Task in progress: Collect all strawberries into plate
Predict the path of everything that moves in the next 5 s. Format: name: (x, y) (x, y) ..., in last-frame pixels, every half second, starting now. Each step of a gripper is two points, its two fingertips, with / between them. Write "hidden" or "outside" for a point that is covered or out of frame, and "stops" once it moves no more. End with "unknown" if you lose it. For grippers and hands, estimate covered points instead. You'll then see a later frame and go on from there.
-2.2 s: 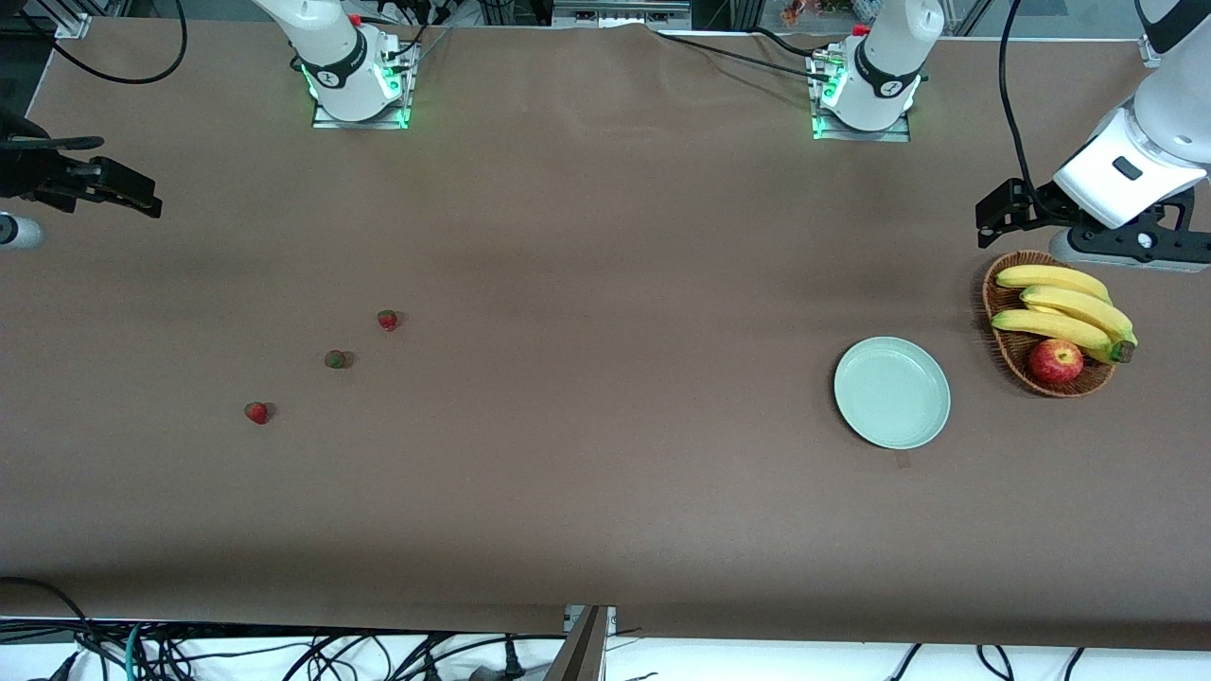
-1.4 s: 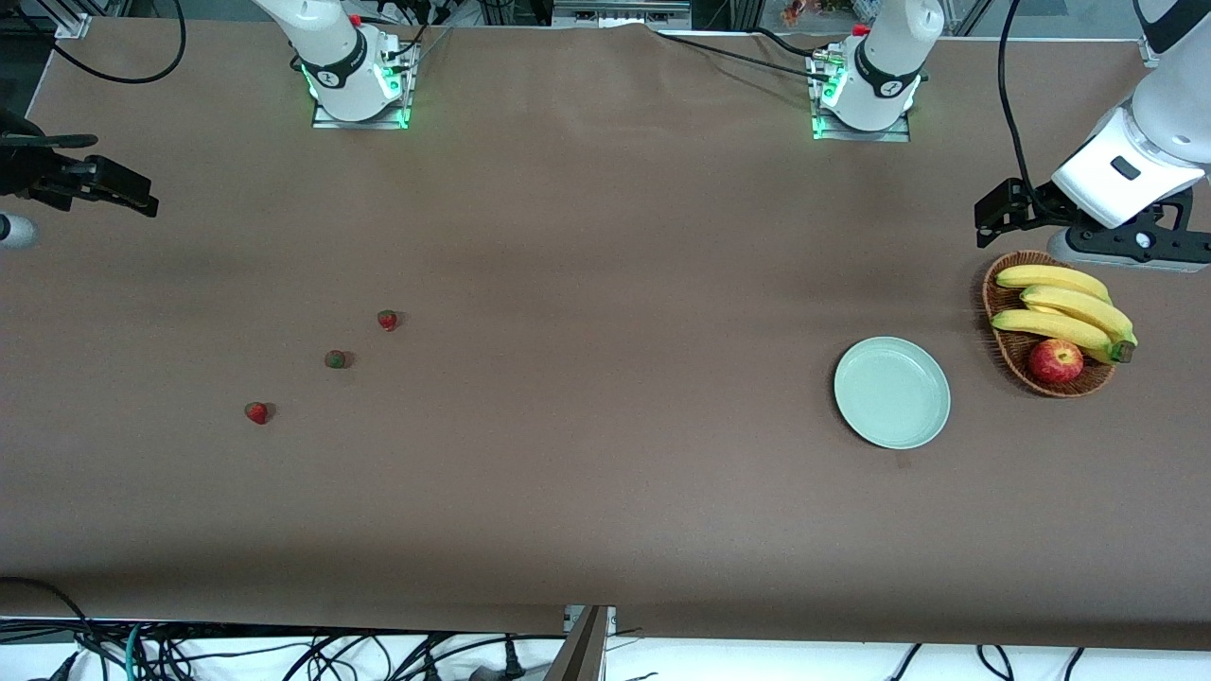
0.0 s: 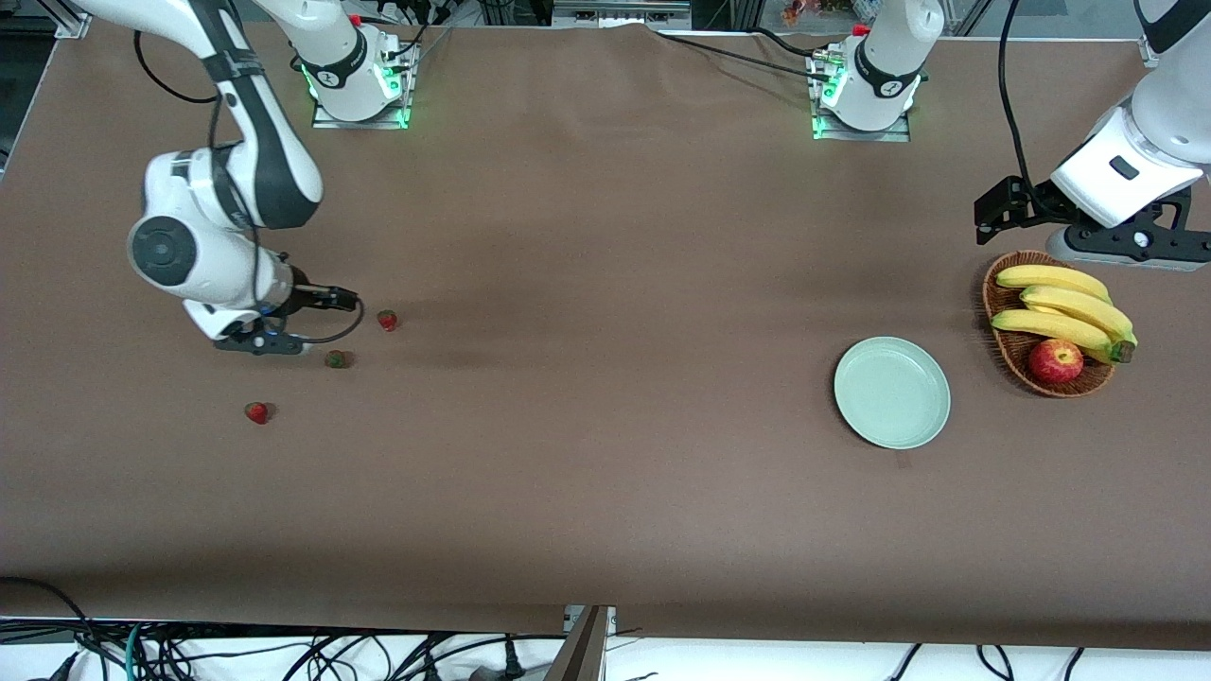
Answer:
small red strawberry: (388, 320) (388, 320) hidden hidden hidden (617, 322) (638, 330) (668, 341) (672, 342) (672, 342) hidden
robot's left gripper: (981, 237)/(1060, 244) (981, 237)/(1060, 244) (981, 237)/(1060, 244) (980, 237)/(1059, 244) (980, 237)/(1058, 244) (978, 236)/(1057, 244) (972, 236)/(1051, 244) (933, 234)/(1004, 245) (847, 294)/(904, 304) (694, 319)/(744, 314) (645, 335)/(692, 333)
robot's right gripper: (299, 303)/(351, 307) (341, 324)/(388, 327) (361, 324)/(407, 325) (374, 322)/(396, 322) (427, 330)/(444, 328) (577, 323)/(593, 324) (656, 335)/(672, 339) (631, 352)/(669, 361) (481, 374)/(538, 376) (341, 374)/(398, 365) (306, 359)/(357, 351)

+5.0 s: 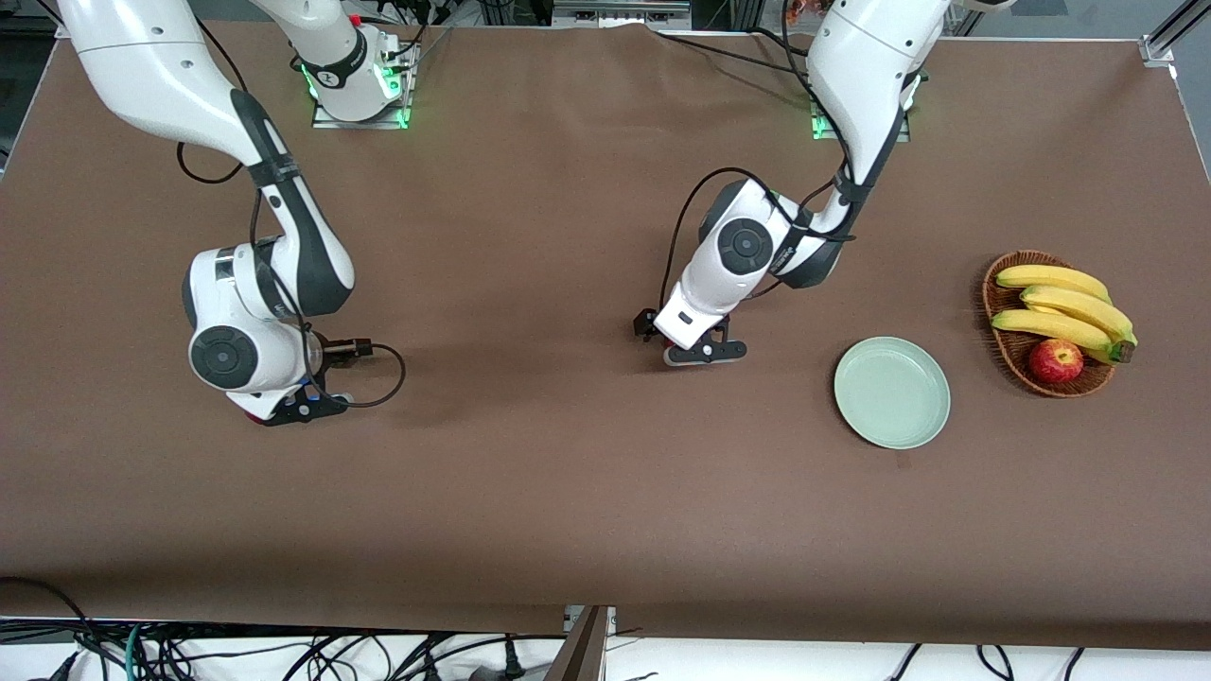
dark greenish strawberry: (337, 359) (337, 359) (337, 359) (337, 359) (337, 359) hidden hidden hidden hidden (668, 342) hidden
robot's left gripper: (646, 336)/(692, 333) (657, 338)/(690, 339) (677, 338)/(693, 338) (766, 340)/(785, 339) (881, 366)/(900, 370) (885, 376)/(901, 382) (875, 380)/(918, 396) (842, 363)/(893, 383) (776, 358)/(824, 372) (661, 339)/(709, 344) (645, 341)/(689, 345)
robot's right gripper: (306, 360)/(358, 352) (302, 356)/(351, 348) (304, 359)/(352, 352) (320, 359)/(340, 356) (341, 361)/(358, 357) (502, 340)/(519, 341) (649, 337)/(664, 341) (652, 352)/(691, 360) (524, 378)/(578, 383) (384, 391)/(437, 377) (281, 389)/(332, 373)

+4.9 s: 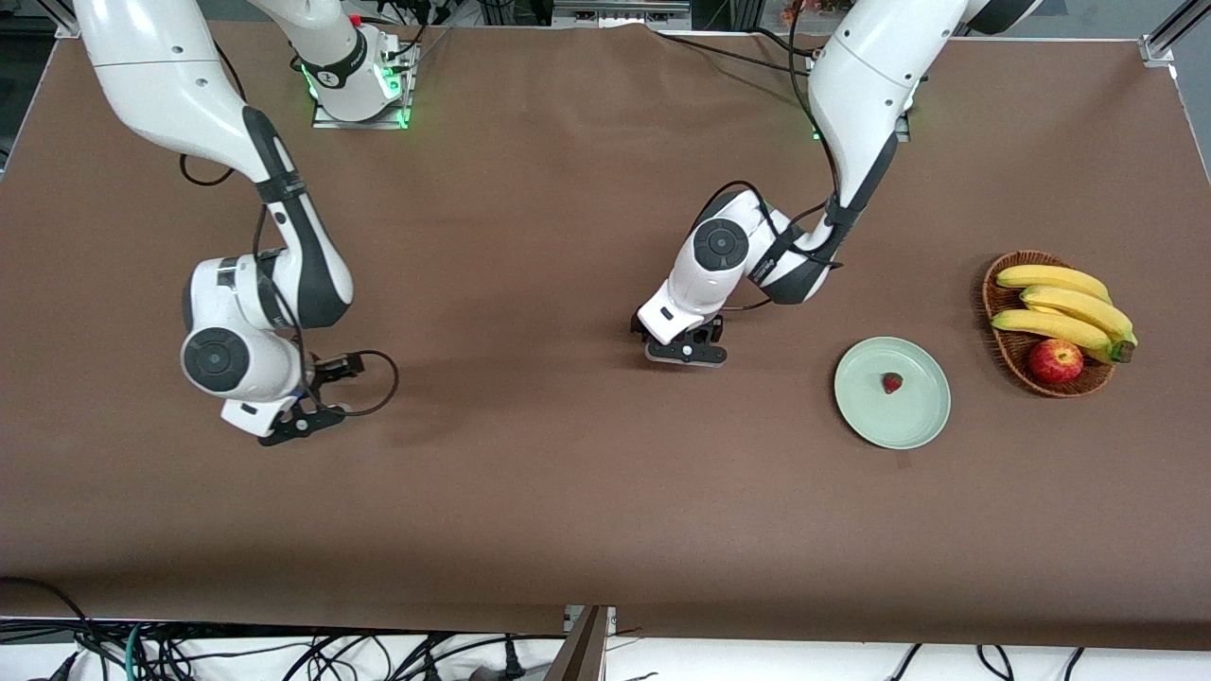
bright red strawberry: hidden hidden hidden hidden hidden (358, 402) (509, 367) (649, 339) hidden (685, 316) hidden
robot's left gripper: (644, 336)/(691, 341) (656, 351)/(678, 353) (711, 364)/(729, 364) (806, 388)/(825, 392) (877, 393)/(893, 402) (864, 393)/(903, 414) (889, 369)/(943, 397) (851, 357)/(901, 381) (814, 358)/(863, 380) (752, 346)/(801, 362) (650, 299)/(699, 308)
robot's right gripper: (300, 389)/(351, 373) (239, 400)/(290, 381) (225, 409)/(277, 391) (232, 410)/(275, 395) (253, 408)/(267, 401) (346, 396)/(360, 391) (504, 359)/(518, 360) (658, 331)/(670, 335) (683, 330)/(719, 340) (546, 360)/(602, 370) (299, 345)/(363, 340)

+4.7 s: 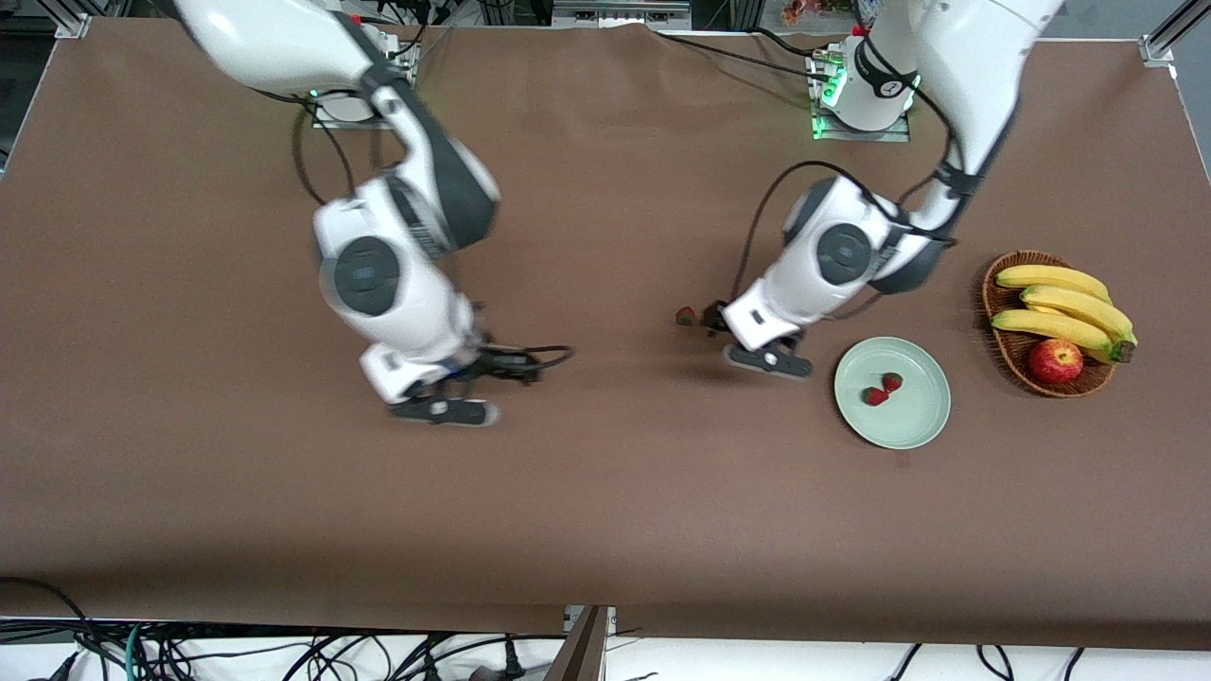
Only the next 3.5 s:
bright red strawberry: (685, 316) hidden hidden hidden hidden hidden hidden (914, 405)
robot's left gripper: (714, 333)/(764, 344) (656, 303)/(704, 310) (669, 317)/(697, 320) (698, 333)/(715, 334) (830, 376)/(849, 381) (894, 393)/(911, 403) (899, 399)/(942, 421) (977, 333)/(1043, 359)
robot's right gripper: (474, 374)/(531, 379) (233, 322)/(300, 316) (140, 230)/(215, 224) (67, 197)/(145, 198) (75, 200)/(152, 201) stops

